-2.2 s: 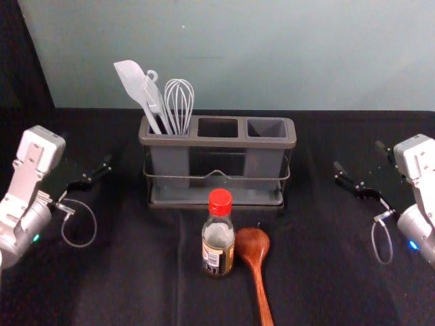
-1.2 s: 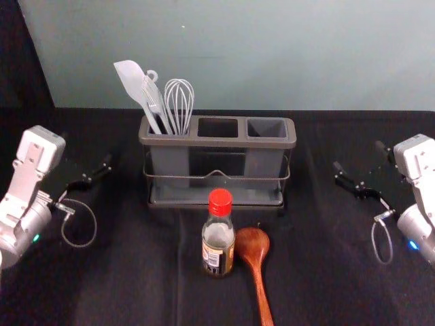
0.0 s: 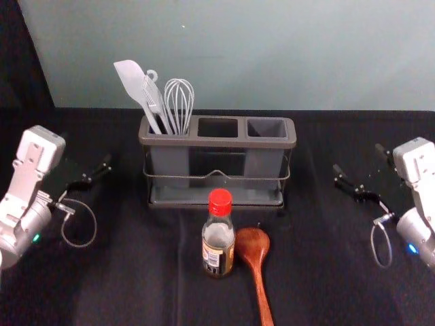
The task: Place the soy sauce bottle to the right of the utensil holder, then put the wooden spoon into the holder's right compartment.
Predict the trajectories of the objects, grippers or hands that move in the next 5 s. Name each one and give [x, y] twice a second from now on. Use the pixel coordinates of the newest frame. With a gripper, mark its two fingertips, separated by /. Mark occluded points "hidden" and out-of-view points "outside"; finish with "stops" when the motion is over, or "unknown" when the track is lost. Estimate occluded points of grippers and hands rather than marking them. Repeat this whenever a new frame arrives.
soy sauce bottle with red cap: [218, 237] [218, 237] [218, 237] [218, 237] [218, 237] [218, 237] [219, 236] [219, 236] [234, 230] [259, 220] [308, 215]
robot's right gripper: [340, 169]/[378, 149] [328, 193]/[368, 170] [296, 226]/[335, 199] [251, 242]/[287, 208] [219, 234]/[255, 197] [200, 222]/[235, 186] [199, 219]/[233, 185] [208, 209]/[227, 190] [217, 199]/[231, 185] [255, 189]/[270, 176] [317, 190]/[331, 179]

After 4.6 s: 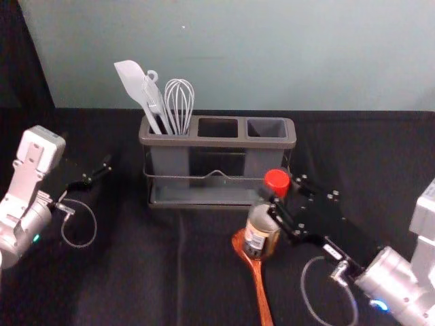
soy sauce bottle with red cap: [264, 218] [319, 215] [327, 201] [322, 186] [318, 173] [315, 171] [312, 169] [309, 168] stops
robot's right gripper: [265, 188]/[279, 175] [325, 188]/[339, 177] [342, 164]/[357, 154] [340, 153]/[355, 143] [321, 142]/[335, 133] [316, 137]/[330, 128] [317, 137]/[331, 129] [316, 132]/[348, 114] [297, 147]/[340, 121] [249, 210]/[287, 180] [241, 223]/[277, 195]

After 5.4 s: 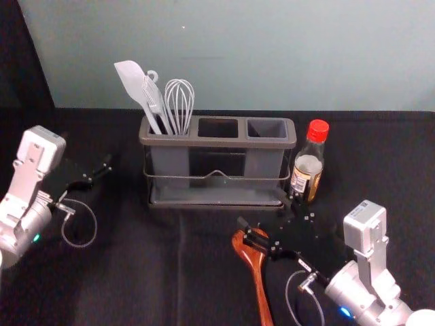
wooden spoon: [256, 270] [256, 270] [256, 270] [256, 270] [256, 270] [256, 270] [256, 270] [256, 270] [257, 270] [257, 269] [260, 261]
robot's right gripper: [242, 222]/[278, 193] [240, 238]/[276, 209] [245, 255]/[284, 230] [240, 252]/[278, 231] [234, 246]/[272, 227] [234, 247]/[271, 229] [233, 249]/[270, 230] [233, 251]/[270, 231] [233, 250]/[270, 231] [238, 248]/[269, 231] [230, 241]/[263, 219]

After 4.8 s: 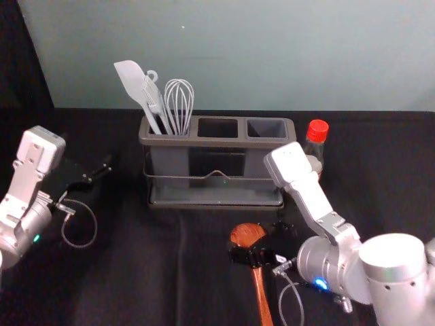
wooden spoon: [256, 268] [266, 251] [286, 226] [310, 197] [315, 172] [306, 149] [305, 139] [294, 94] [276, 52] [268, 51] [266, 82]
robot's right gripper: [233, 248]/[266, 228] [233, 230]/[266, 203] [264, 208]/[301, 174] [293, 186]/[336, 153] [288, 133]/[333, 101] [282, 129]/[327, 98] [283, 129]/[327, 97] [271, 73]/[314, 39] [253, 31]/outside [246, 30]/outside [248, 65]/[290, 38]

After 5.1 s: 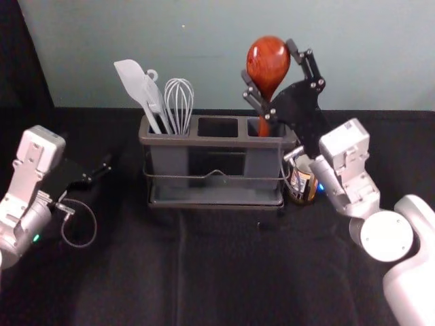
wooden spoon: [266, 90] [266, 111] [269, 117] [274, 123] [278, 127] stops
robot's right gripper: [248, 74]/[289, 47] [251, 93]/[290, 68] [254, 94]/[294, 70] [254, 96]/[301, 68] [256, 63]/[309, 30] [271, 32]/outside [343, 24]/outside [379, 73]/outside [373, 132]/[418, 104] [360, 152]/[401, 129] [358, 150]/[400, 128]

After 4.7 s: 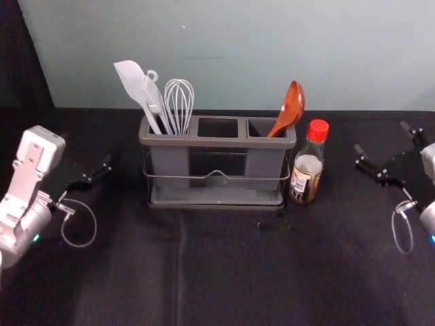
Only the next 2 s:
robot's right gripper: [361, 149]/[403, 127] [352, 150]/[393, 128] [349, 153]/[388, 131] stops

